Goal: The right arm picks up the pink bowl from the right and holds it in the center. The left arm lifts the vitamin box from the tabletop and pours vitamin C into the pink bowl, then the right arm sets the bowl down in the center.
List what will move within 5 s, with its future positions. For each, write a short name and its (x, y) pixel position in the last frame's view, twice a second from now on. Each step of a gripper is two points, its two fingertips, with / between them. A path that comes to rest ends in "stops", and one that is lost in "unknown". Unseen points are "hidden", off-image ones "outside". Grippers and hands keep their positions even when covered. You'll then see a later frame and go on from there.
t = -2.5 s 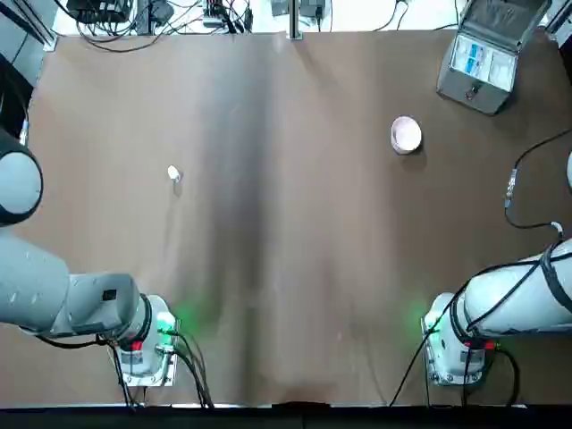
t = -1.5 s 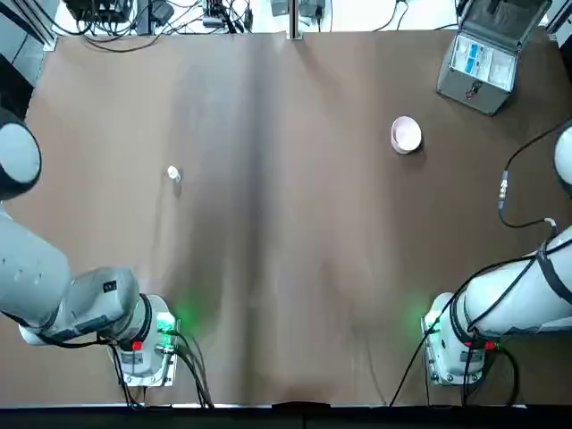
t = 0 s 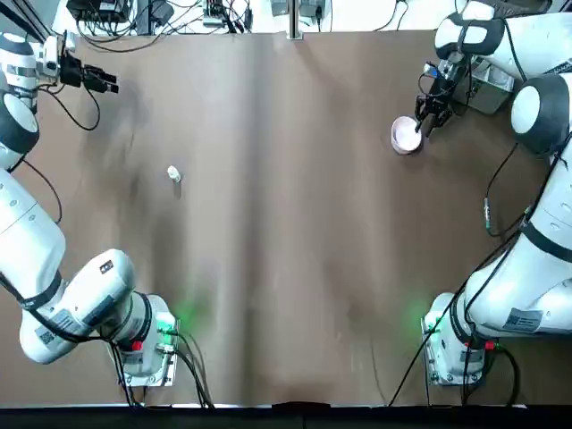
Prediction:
pink bowl: (406, 135) (406, 137) (406, 138) (393, 122) (364, 103) (337, 94) (308, 96) (287, 102) (281, 99) (276, 97) (277, 97)
small white vitamin bottle: (174, 174) (174, 174) (174, 174) (174, 174) (174, 174) (174, 174) (174, 174) (174, 174) (175, 171) (178, 160) (187, 117)
left gripper: (117, 81)/(118, 90) (132, 95)/(129, 112) (146, 109)/(140, 135) (161, 130)/(151, 158) (173, 146)/(158, 174) (177, 158)/(161, 184) (179, 162)/(164, 187) (182, 163)/(169, 186) (183, 165)/(173, 180) (185, 158)/(178, 168) (193, 114)/(188, 126)
right gripper: (416, 131)/(427, 136) (416, 136)/(424, 140) (416, 142)/(421, 145) (404, 125)/(408, 128) (375, 109)/(378, 113) (347, 101)/(350, 105) (318, 104)/(320, 107) (294, 110)/(297, 113) (287, 107)/(290, 110) (282, 104)/(284, 107) (282, 104)/(285, 107)

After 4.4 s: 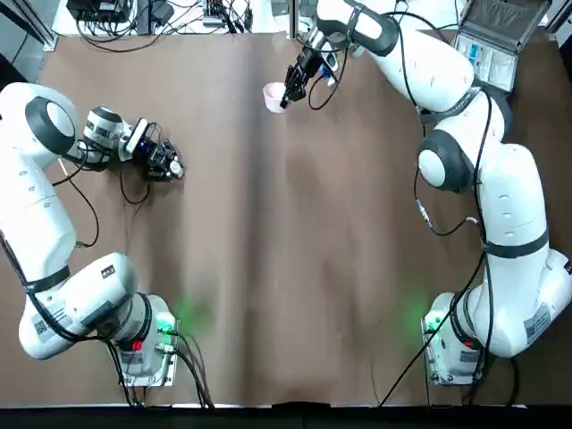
small white vitamin bottle: (176, 169) (185, 125) (204, 82) (225, 60) (246, 54) (267, 47) (272, 49) (277, 51) stops
left gripper: (183, 166)/(176, 176) (191, 123)/(186, 135) (209, 80)/(206, 92) (230, 58)/(228, 71) (250, 50)/(248, 64) (269, 43)/(269, 57) (276, 45)/(274, 58) (283, 48)/(278, 61) (288, 49)/(282, 62) stops

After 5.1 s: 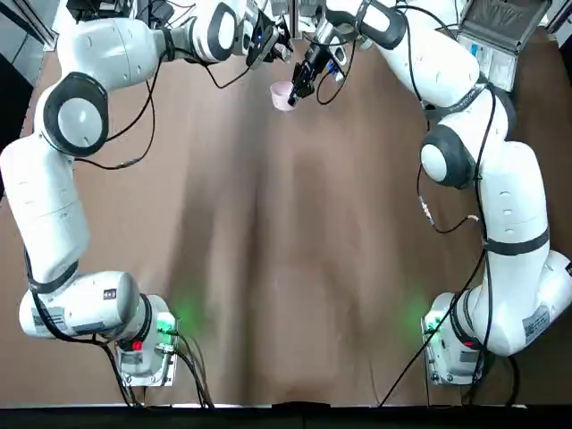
small white vitamin bottle: (281, 51) (281, 52) (280, 51) (278, 52) (279, 55) (279, 60) (280, 63) (273, 61) (267, 60) (259, 58) (228, 51)
left gripper: (292, 50)/(283, 61) (292, 51)/(283, 61) (291, 50)/(283, 61) (289, 51)/(281, 61) (290, 53)/(282, 63) (289, 58)/(279, 70) (289, 60)/(281, 70) (280, 58)/(275, 69) (272, 56)/(268, 69) (262, 54)/(261, 68) (229, 48)/(230, 62)

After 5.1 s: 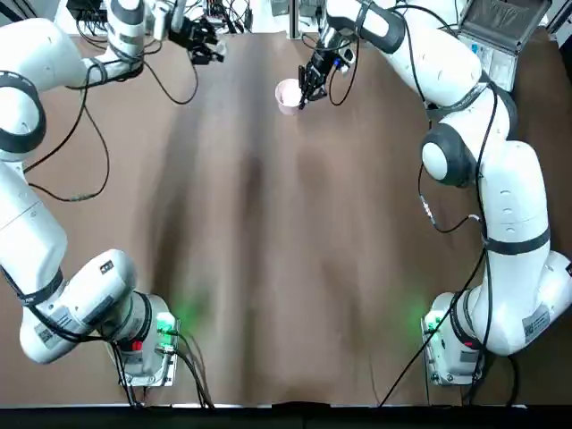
pink bowl: (290, 97) (295, 96) (294, 103) (292, 111) (293, 117) stops
small white vitamin bottle: (220, 49) (189, 63) (183, 89) (180, 116) (183, 127) stops
left gripper: (221, 46)/(222, 60) (192, 59)/(193, 73) (187, 85)/(188, 98) (183, 111)/(183, 123) (188, 122)/(187, 135) (189, 121)/(187, 136) (186, 111)/(181, 137) (181, 94)/(177, 119) (181, 61)/(173, 85) (178, 47)/(170, 73) (175, 33)/(167, 60)
right gripper: (299, 105)/(302, 109) (306, 106)/(309, 110) (305, 113)/(308, 117) (303, 121)/(306, 124) (303, 126)/(306, 129) (301, 127)/(306, 131) (299, 125)/(307, 133) (298, 106)/(311, 117) (311, 85)/(327, 97) (354, 47)/(375, 61) (394, 13)/(416, 27)

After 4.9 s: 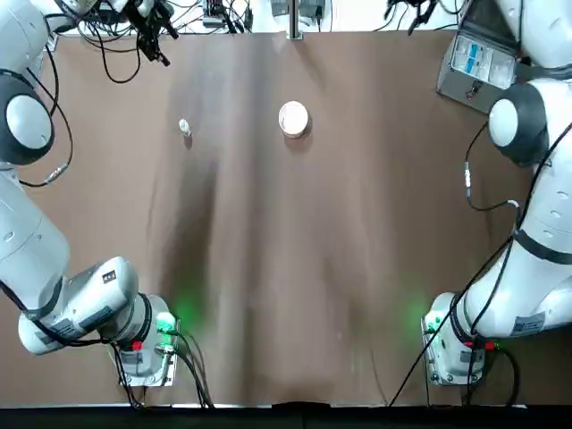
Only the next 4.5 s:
left gripper: (177, 37)/(168, 64) (170, 22)/(167, 47) (168, 9)/(173, 30) outside outside outside outside outside outside outside
right gripper: (385, 19)/(409, 35) (410, 0)/(431, 10) outside outside outside outside outside outside outside outside

